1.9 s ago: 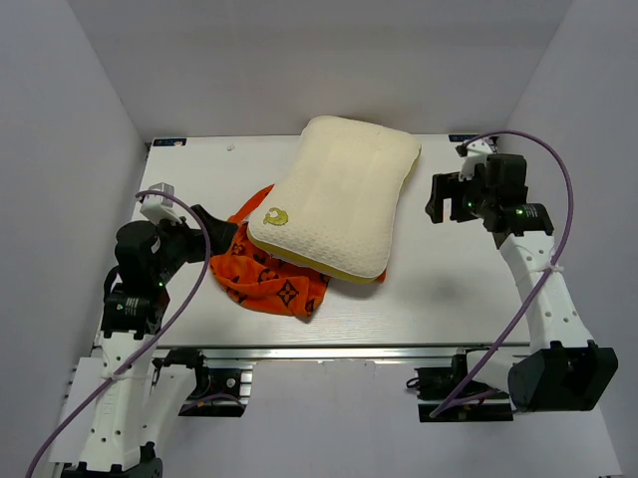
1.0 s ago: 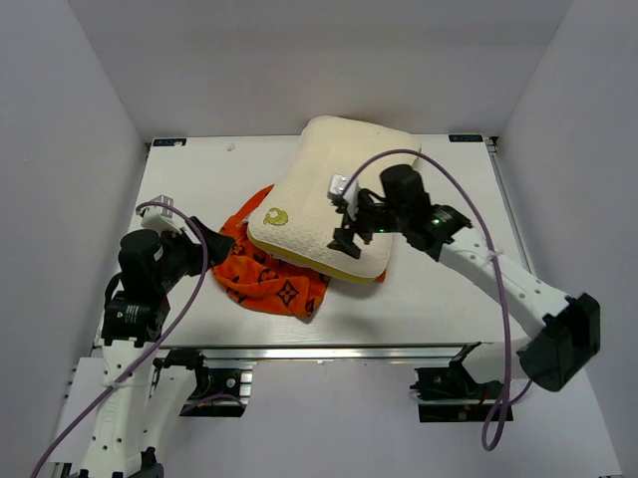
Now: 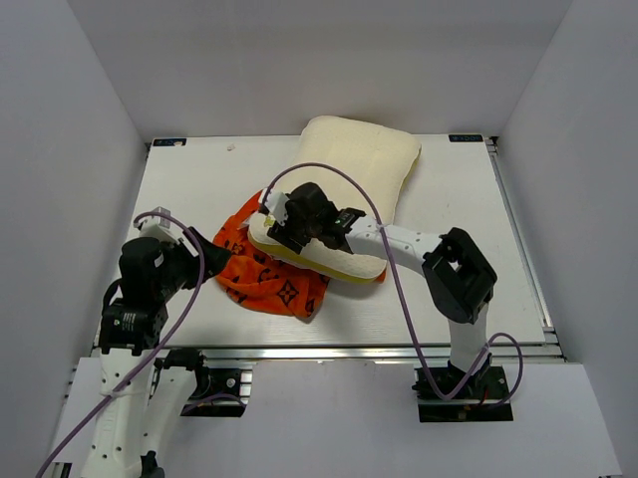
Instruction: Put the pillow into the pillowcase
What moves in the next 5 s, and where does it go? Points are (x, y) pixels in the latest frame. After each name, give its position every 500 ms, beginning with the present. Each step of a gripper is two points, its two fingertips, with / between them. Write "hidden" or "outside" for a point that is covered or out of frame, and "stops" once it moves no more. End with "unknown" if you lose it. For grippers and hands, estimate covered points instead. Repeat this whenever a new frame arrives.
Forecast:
cream pillow with yellow edge: (338, 197) (343, 193) (377, 176) (391, 173) (394, 175) (395, 176) (396, 176) (399, 176) (419, 178) (435, 183) (436, 191)
orange patterned pillowcase: (300, 245) (300, 245) (300, 245) (300, 245) (300, 245) (298, 240) (294, 234) (287, 229) (285, 228) (277, 236) (277, 242)
robot's left gripper: (208, 261)/(229, 251) (217, 259)/(236, 248) (232, 250)/(249, 240) (265, 244)/(286, 240) (293, 268)/(315, 272) (293, 287)/(308, 291) (271, 253)/(271, 253) (163, 240)/(163, 240) (121, 233)/(121, 233) (94, 226)/(120, 201) (221, 223)/(244, 216)
robot's right gripper: (284, 240)/(293, 220) (299, 213)/(300, 212) (370, 155)/(371, 154) (392, 160)/(392, 160) (394, 169)/(395, 169) (394, 174)/(395, 174) (395, 175)/(396, 175) (396, 174)/(396, 173) (410, 168)/(411, 167) (423, 181)/(424, 181) (417, 196)/(418, 196)

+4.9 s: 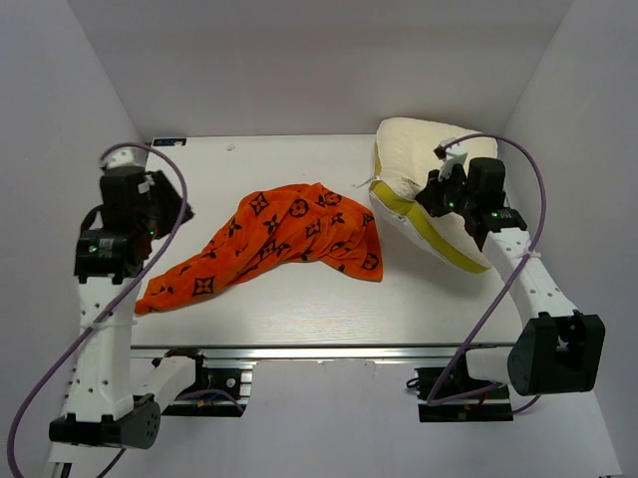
cream pillow with yellow edge: (436, 190) (435, 192) (435, 194) (435, 195) (435, 195) (434, 197) (433, 200) (432, 201) stops
orange patterned pillowcase: (277, 242) (277, 242) (277, 242) (277, 242) (276, 242) (268, 239) (254, 230) (235, 220) (229, 215) stops
robot's left gripper: (168, 218)/(189, 206) (285, 216)/(311, 218) (310, 196)/(336, 196) (298, 220)/(322, 216) (298, 224)/(299, 224) (246, 182)/(246, 182) (212, 176)/(212, 176) (178, 137)/(178, 137) stops
robot's right gripper: (418, 196)/(419, 196) (416, 198)/(417, 198) (413, 208)/(414, 208) (413, 209)/(414, 209) (413, 211)/(413, 211) (412, 211)/(413, 211) (408, 229)/(409, 229) (410, 232)/(412, 230) (356, 222)/(369, 194) (294, 235)/(307, 207) (273, 227)/(284, 202)

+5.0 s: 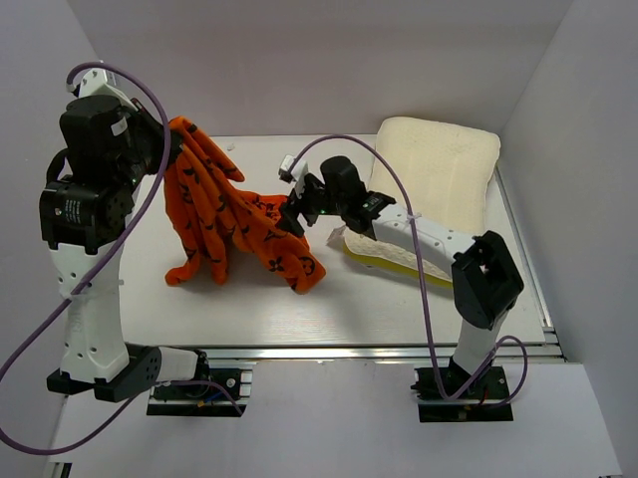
orange patterned pillowcase: (233, 214) (233, 214) (237, 218) (241, 224) (246, 229) (243, 258) (245, 278) (253, 277) (253, 277) (253, 277) (244, 276)
robot's left gripper: (178, 134)/(178, 134) (178, 133)/(178, 133) (169, 141)/(169, 141) (158, 200)/(158, 200) (148, 218)/(148, 218) (116, 221)/(136, 200) (132, 201)/(151, 187) (243, 228)/(258, 224) (292, 263)/(311, 268) (295, 272)/(298, 273) (226, 228)/(226, 228)
robot's right gripper: (275, 225)/(287, 200) (263, 227)/(274, 199) (266, 226)/(272, 216) (282, 111)/(282, 111) (273, 161)/(273, 161) (251, 231)/(251, 231) (240, 257)/(246, 235) (347, 191)/(362, 172) (363, 209)/(377, 190) (363, 209)/(377, 192) (365, 214)/(378, 197)

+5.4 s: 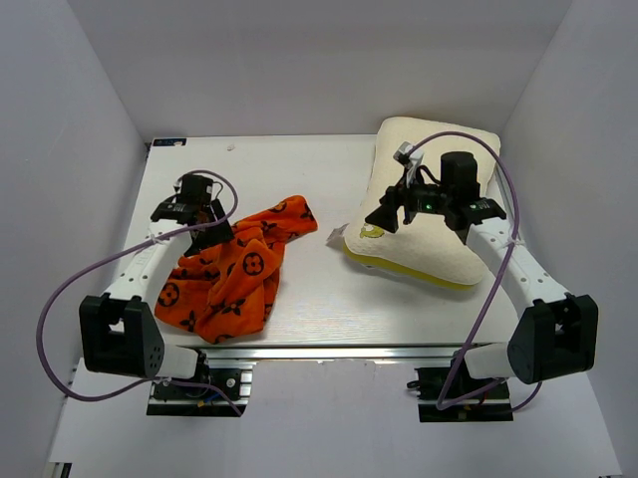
orange patterned pillowcase: (235, 275) (236, 275) (237, 275) (237, 275) (238, 275) (240, 275) (245, 277) (253, 288) stops
robot's left gripper: (200, 250)/(226, 240) (234, 241)/(259, 236) (239, 267)/(262, 265) (234, 246)/(260, 245) (244, 255)/(259, 255) (249, 260)/(249, 260) (235, 306)/(235, 306) (227, 301)/(243, 289) (258, 265)/(267, 261) (309, 265)/(323, 266) (298, 268)/(309, 271)
robot's right gripper: (365, 218)/(378, 201) (353, 227)/(365, 211) (351, 229)/(363, 214) (352, 230)/(364, 215) (352, 230)/(364, 215) (346, 235)/(357, 220) (315, 250)/(325, 238) (312, 248)/(322, 238) (327, 241)/(338, 231) (362, 213)/(371, 205) (372, 208)/(382, 199)

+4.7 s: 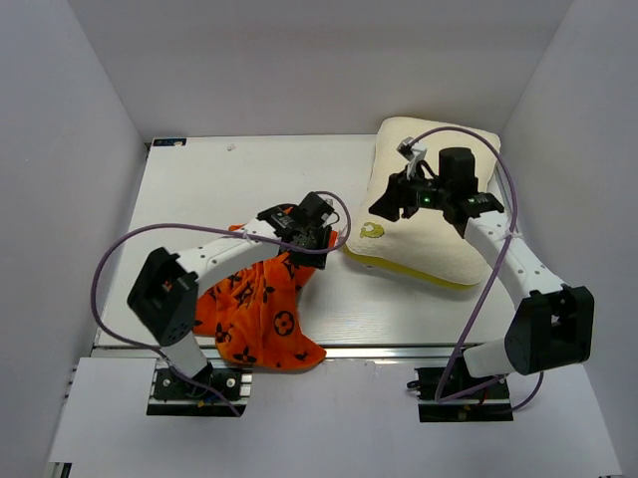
orange patterned pillowcase: (255, 289) (254, 289) (256, 287) (259, 285) (270, 234) (306, 194) (310, 178) (304, 190) (301, 209) (304, 204) (320, 207)
robot's left gripper: (309, 264)/(322, 266) (300, 268)/(311, 271) (304, 276)/(304, 276) (312, 220)/(312, 220) (324, 134)/(324, 134) (363, 62)/(363, 62) (311, 18)/(311, 18) (330, 100)/(330, 100) (335, 110)/(335, 110) (333, 104)/(333, 104) (347, 90)/(347, 90)
robot's right gripper: (368, 210)/(378, 203) (373, 207)/(384, 199) (374, 208)/(385, 199) (373, 214)/(384, 205) (370, 218)/(380, 208) (361, 225)/(376, 215) (332, 219)/(351, 207) (365, 191)/(388, 163) (333, 178)/(356, 155) (342, 143)/(350, 139) (370, 126)/(370, 126)

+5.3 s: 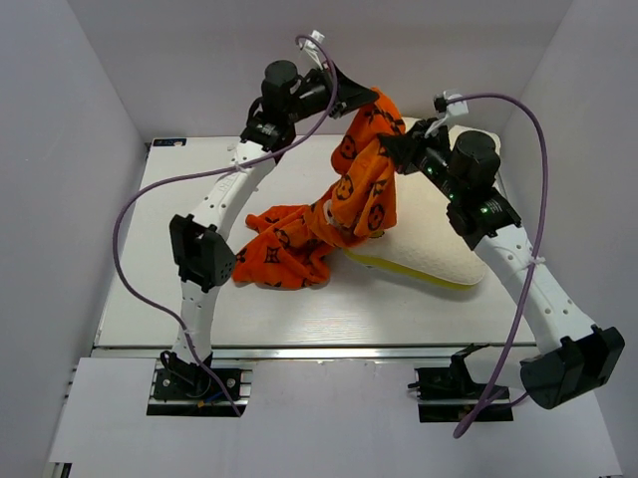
orange patterned pillowcase: (328, 208) (335, 217) (341, 225) (345, 223) (345, 223) (342, 222) (339, 221) (333, 218) (306, 205) (299, 207) (294, 210)
robot's left gripper: (375, 94)/(375, 94) (356, 127)/(367, 121) (318, 159)/(333, 155) (329, 203)/(342, 203) (335, 204)/(348, 204) (337, 204)/(351, 204) (338, 215)/(338, 215) (312, 170)/(312, 170) (257, 170)/(257, 170) (271, 166)/(271, 166) (260, 155)/(281, 147)
robot's right gripper: (385, 138)/(385, 138) (445, 194)/(445, 194) (453, 197)/(453, 197) (463, 194)/(463, 194) (462, 194)/(462, 194) (462, 196)/(462, 196) (462, 195)/(462, 195) (441, 185)/(441, 185) (362, 145)/(362, 145) (354, 133)/(363, 131) (365, 155)/(382, 132)

